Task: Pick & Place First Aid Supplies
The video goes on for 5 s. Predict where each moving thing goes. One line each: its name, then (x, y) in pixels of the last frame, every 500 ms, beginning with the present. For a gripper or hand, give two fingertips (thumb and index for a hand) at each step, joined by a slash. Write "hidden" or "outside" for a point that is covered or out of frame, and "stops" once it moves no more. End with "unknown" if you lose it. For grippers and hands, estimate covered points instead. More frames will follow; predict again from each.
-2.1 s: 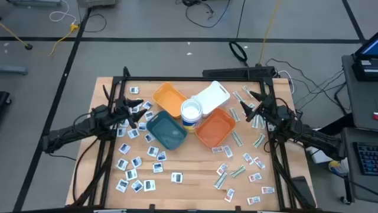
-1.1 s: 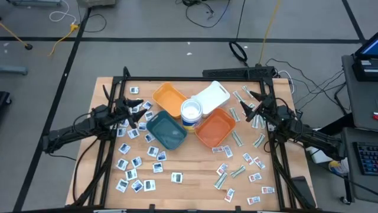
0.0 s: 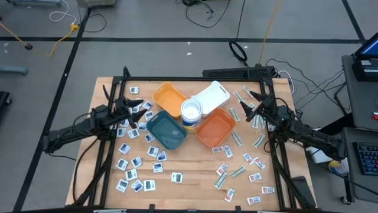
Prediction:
robot's left gripper: (144, 101)/(148, 110) (144, 101)/(148, 110) (144, 101)/(147, 110) (137, 100)/(141, 110) (144, 103)/(148, 111) (155, 115)/(157, 118) (154, 116)/(158, 117) (152, 115)/(158, 117) (136, 106)/(145, 110) (125, 103)/(136, 108) (121, 95)/(133, 97)

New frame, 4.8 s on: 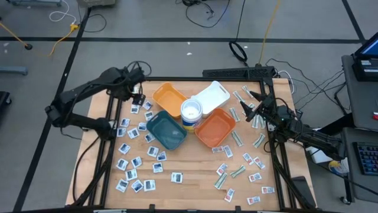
human hand: outside outside outside (80, 212)/(63, 211) (94, 211)/(77, 207) (110, 197)/(97, 192) (117, 193)/(104, 187) (120, 192)/(108, 186) (119, 193)/(108, 186) (113, 196)/(101, 190) outside
robot's left gripper: (124, 99)/(135, 103) (120, 92)/(132, 92) (121, 90)/(133, 88) (128, 86)/(140, 82) (130, 82)/(141, 80) (129, 85)/(140, 85) (128, 87)/(139, 89) (130, 89)/(139, 92) (135, 92)/(136, 92) (136, 88)/(136, 88) (136, 77)/(136, 77)

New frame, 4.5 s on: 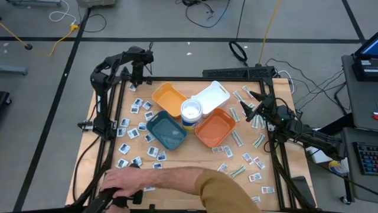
white and blue square packet: (133, 87) hidden hidden hidden hidden hidden hidden hidden (168, 104) stops
robot's left gripper: (136, 88)/(136, 88) (136, 77)/(136, 77) (149, 78)/(149, 78) (164, 90)/(164, 90) (166, 97)/(166, 97) (168, 98)/(168, 99) (166, 95)/(168, 101) (163, 89)/(168, 96) (152, 93)/(160, 97) (138, 102)/(146, 103) (131, 105)/(139, 106)

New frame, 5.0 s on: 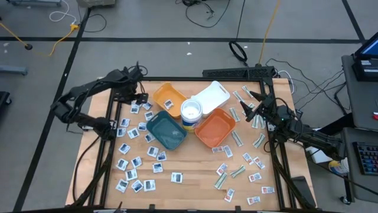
white and blue square packet: (135, 109) (135, 109) (135, 109) (135, 107) (134, 104) (134, 100) hidden hidden (169, 100) stops
human hand: outside outside outside outside outside outside outside (135, 212)/(127, 209) (149, 212)/(142, 209) outside outside
robot's left gripper: (131, 105)/(139, 106) (131, 109)/(138, 110) (134, 112)/(140, 112) (137, 111)/(138, 111) (136, 106)/(136, 106) (132, 102)/(132, 102) (143, 94)/(143, 94) (158, 91)/(158, 91) (166, 98)/(166, 98) (168, 100)/(168, 101) (166, 97)/(169, 103)

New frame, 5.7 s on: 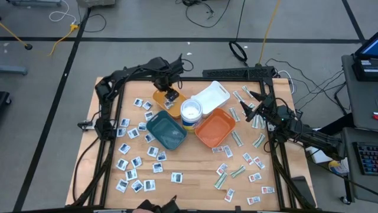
white and blue square packet: (149, 116) (149, 116) (149, 116) (149, 116) (148, 116) (148, 115) (149, 111) (151, 106) (153, 101) (162, 101) (168, 102)
robot's left gripper: (162, 92)/(168, 98) (154, 95)/(162, 100) (140, 105)/(149, 109) (142, 110)/(150, 114) (143, 112)/(150, 115) (145, 113)/(147, 114) (144, 113)/(144, 113) (136, 108)/(136, 108) (151, 99)/(151, 99) (163, 94)/(163, 94) (168, 98)/(168, 98)

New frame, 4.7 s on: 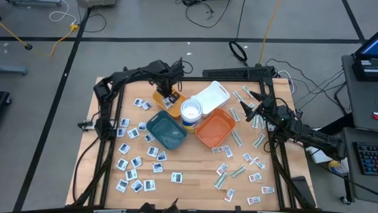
robot's left gripper: (165, 96)/(165, 96) (169, 99)/(169, 99) (167, 96)/(172, 101) (161, 96)/(166, 103) (154, 100)/(158, 108) (138, 119)/(142, 127) (127, 128)/(132, 136) (131, 130)/(137, 137) (131, 131)/(137, 138) (134, 135)/(135, 137) (133, 135)/(133, 135)

